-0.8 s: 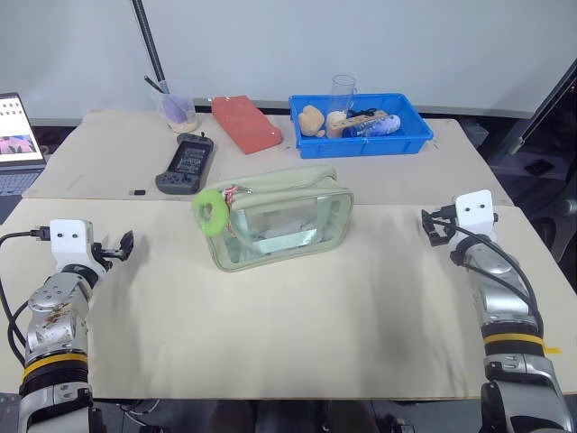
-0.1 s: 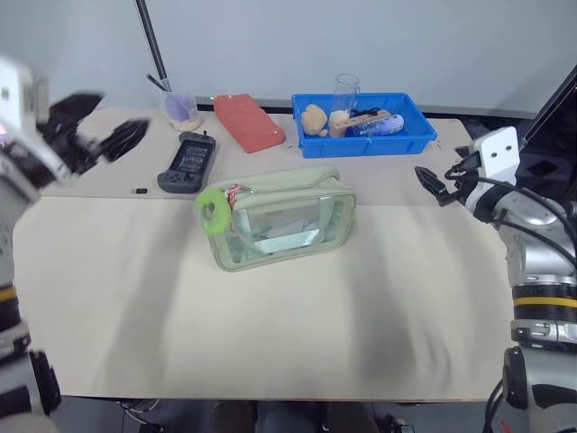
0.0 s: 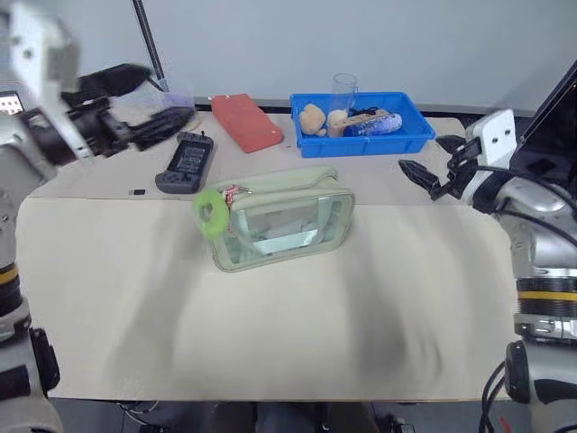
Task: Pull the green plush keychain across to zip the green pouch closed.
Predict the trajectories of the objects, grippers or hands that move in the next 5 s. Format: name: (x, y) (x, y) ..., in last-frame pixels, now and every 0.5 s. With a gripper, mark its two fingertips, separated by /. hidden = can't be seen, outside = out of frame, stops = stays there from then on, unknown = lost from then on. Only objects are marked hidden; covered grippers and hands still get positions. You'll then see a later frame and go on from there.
green pouch with clear window: (278, 219) (279, 219) (279, 218) (274, 225) (277, 231) stops
green plush ring keychain: (211, 212) (212, 213) (214, 214) (203, 214) (202, 212) (202, 212) (202, 212) (203, 212) (201, 203) (216, 184) (243, 189)
left gripper: (152, 70)/(195, 111) (212, 138)/(233, 162) (267, 200)/(269, 210) (258, 206)/(259, 215) (263, 187)/(259, 225) (299, 177)/(293, 237) (230, 167)/(244, 216) (193, 188)/(215, 228) (198, 196)/(212, 220) (215, 186)/(221, 194) (243, 188)/(249, 215)
right gripper: (435, 138)/(398, 161) (394, 146)/(366, 182) (354, 154)/(336, 202) (362, 164)/(345, 210) (367, 183)/(353, 228) (351, 208)/(340, 238) (344, 220)/(337, 234) stops

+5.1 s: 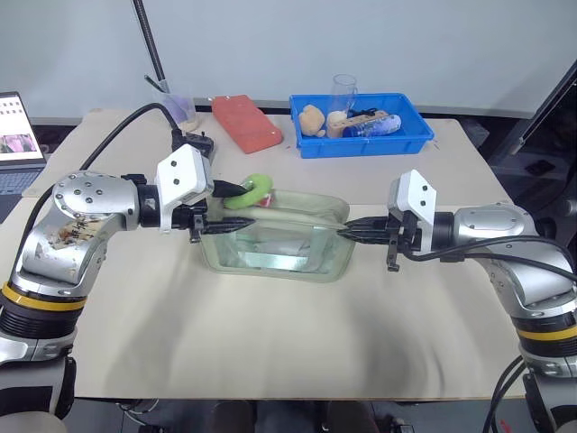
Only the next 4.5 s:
green plush ring keychain: (249, 191) (250, 193) (252, 190) (252, 190) (258, 190) (258, 192) (323, 189) (389, 185) (373, 219) (356, 250)
left gripper: (249, 189)/(255, 221) (196, 181)/(217, 224) (206, 216)/(210, 222) (207, 217)/(212, 223) (213, 217)/(217, 224) (212, 217)/(216, 224) (211, 216)/(215, 223) (209, 216)/(214, 222) (209, 213)/(217, 231) (165, 178)/(185, 208)
right gripper: (343, 224)/(337, 232) (343, 224)/(337, 232) (344, 224)/(338, 232) (346, 161)/(332, 198) (277, 149)/(254, 177) (268, 176)/(258, 189) (332, 177)/(325, 185) (397, 178)/(392, 182) (379, 213)/(375, 218) (382, 165)/(372, 195)

